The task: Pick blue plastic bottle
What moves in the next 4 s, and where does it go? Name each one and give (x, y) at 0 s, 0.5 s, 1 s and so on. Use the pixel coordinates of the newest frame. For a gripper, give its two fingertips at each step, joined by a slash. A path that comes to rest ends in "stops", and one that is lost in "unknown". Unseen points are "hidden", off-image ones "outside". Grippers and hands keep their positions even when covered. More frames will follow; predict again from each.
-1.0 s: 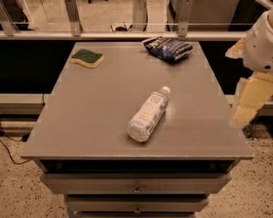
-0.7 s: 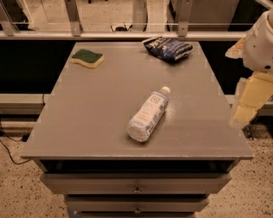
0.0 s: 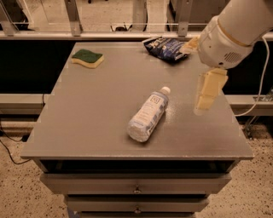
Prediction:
clear plastic bottle with white and blue label: (148, 115) (148, 115) (148, 115) (148, 115) (148, 115) (146, 113) (149, 112) (158, 97) (162, 75)
robot gripper: (180, 51)/(198, 113) (153, 54)/(182, 113) (142, 65)/(176, 119) (137, 75)/(171, 123) (136, 84)/(167, 126) (140, 95)/(159, 121) (147, 99)/(160, 119) (157, 84)/(167, 105) (163, 65)/(169, 86)

